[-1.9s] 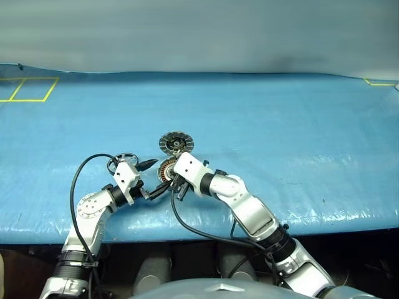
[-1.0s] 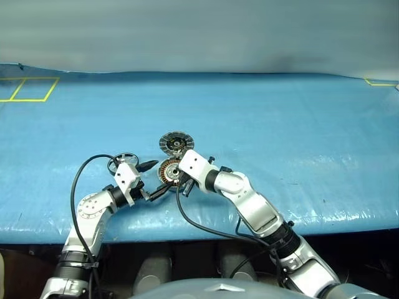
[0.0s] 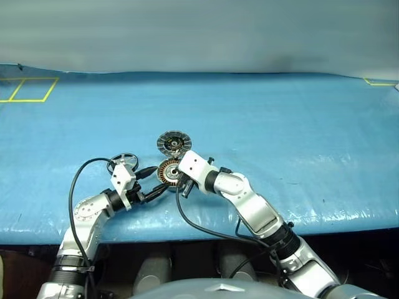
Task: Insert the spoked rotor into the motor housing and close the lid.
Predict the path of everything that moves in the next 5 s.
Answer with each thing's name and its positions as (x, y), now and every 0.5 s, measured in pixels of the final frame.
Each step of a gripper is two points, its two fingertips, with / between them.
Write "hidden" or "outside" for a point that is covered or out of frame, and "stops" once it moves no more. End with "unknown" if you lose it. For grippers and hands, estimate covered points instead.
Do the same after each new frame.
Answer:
right gripper: (175, 171)/(177, 169) (181, 170)/(183, 168) (180, 171)/(182, 168) (179, 171)/(181, 169) (178, 171)/(180, 169) (168, 176)/(170, 173) (168, 169)/(170, 166) (170, 169)/(172, 167) (173, 171)/(175, 169) (172, 172)/(174, 169) (170, 174)/(172, 171)

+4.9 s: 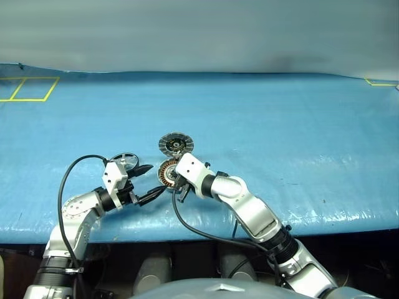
left gripper: (153, 166)/(167, 186) (153, 166)/(166, 186) (153, 165)/(166, 186) (153, 165)/(166, 185) (153, 164)/(166, 185) (153, 165)/(166, 186) (150, 165)/(164, 187) (138, 157)/(153, 178) (122, 155)/(139, 171) (105, 143)/(125, 157) (110, 149)/(124, 160)

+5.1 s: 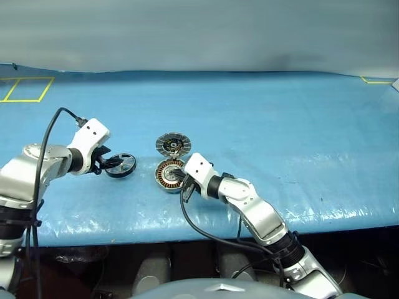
spoked rotor: (120, 166) (118, 168) (117, 169) (125, 166) (140, 162) (158, 159) (166, 161) (166, 165) (168, 167) stops
left gripper: (112, 150)/(124, 160) (113, 162)/(123, 172) (115, 164)/(123, 171) (121, 162)/(129, 169) (135, 156)/(141, 166) (153, 153)/(158, 164) (161, 154)/(166, 165) (162, 158)/(165, 170) (164, 159)/(167, 171) stops
right gripper: (170, 173)/(171, 170) (171, 173)/(173, 170) (171, 173)/(173, 170) (175, 170)/(177, 169) (182, 167)/(183, 165) (188, 173)/(189, 171) (190, 172)/(191, 170) (191, 172)/(192, 170) (192, 173)/(193, 171) stops

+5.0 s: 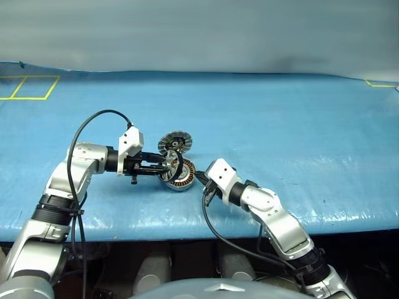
spoked rotor: (171, 166) (172, 165) (170, 165) (174, 165) (175, 166) (175, 166) (175, 165) (176, 167) (178, 170) stops
left gripper: (166, 158)/(170, 169) (167, 158)/(170, 169) (166, 157)/(169, 168) (169, 158)/(172, 169) (171, 159)/(174, 171) (171, 158)/(174, 170) (171, 158)/(173, 169) (170, 157)/(173, 171) (169, 155)/(173, 175) (167, 155)/(172, 178) (163, 161)/(169, 184)
right gripper: (194, 173)/(195, 171) (195, 174)/(196, 172) (195, 174)/(196, 172) (195, 174)/(196, 172) (195, 174)/(196, 172) (196, 174)/(197, 172) (196, 174)/(198, 172) (197, 174)/(198, 172) (197, 174)/(198, 172) (196, 172)/(197, 170) (189, 165)/(190, 163)

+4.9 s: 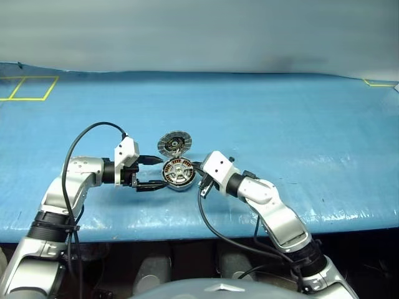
round metal motor lid: (175, 143) (174, 144) (173, 144) (173, 144) (174, 144) (174, 144) (175, 148) (178, 160) (180, 169) stops
left gripper: (164, 161)/(170, 183) (159, 164)/(166, 186) (148, 156)/(159, 175) (140, 151)/(149, 161) (144, 136)/(146, 138) (163, 115)/(164, 117) (181, 128)/(182, 130) (183, 151)/(185, 153) (185, 169)/(186, 171) (182, 176)/(182, 178) (170, 167)/(170, 169)
right gripper: (191, 164)/(192, 162) (181, 171)/(182, 169) (187, 160)/(189, 158) (201, 154)/(202, 152) (209, 160)/(211, 158) (208, 161)/(210, 159) (210, 162)/(211, 160) (214, 159)/(215, 158) (214, 158)/(216, 156) (206, 156)/(208, 154) (193, 155)/(195, 153)

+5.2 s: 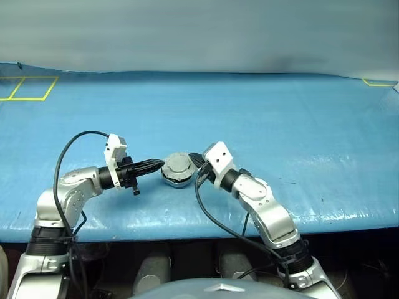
left gripper: (164, 161)/(165, 163) (156, 167)/(157, 169) (156, 173)/(156, 174) (154, 173)/(155, 175) (154, 173)/(154, 175) (154, 174)/(154, 176) (154, 172)/(154, 174) (159, 162)/(159, 163) (162, 162)/(162, 164) (164, 163)/(164, 165) (165, 164)/(165, 166)
right gripper: (188, 154)/(190, 153) (171, 170)/(183, 154) (168, 171)/(184, 153) (167, 169)/(182, 153) (165, 168)/(180, 154) (163, 168)/(178, 154) (162, 168)/(178, 154) (162, 168)/(178, 154) (166, 164)/(183, 151) (172, 156)/(191, 146) (184, 154)/(203, 150)

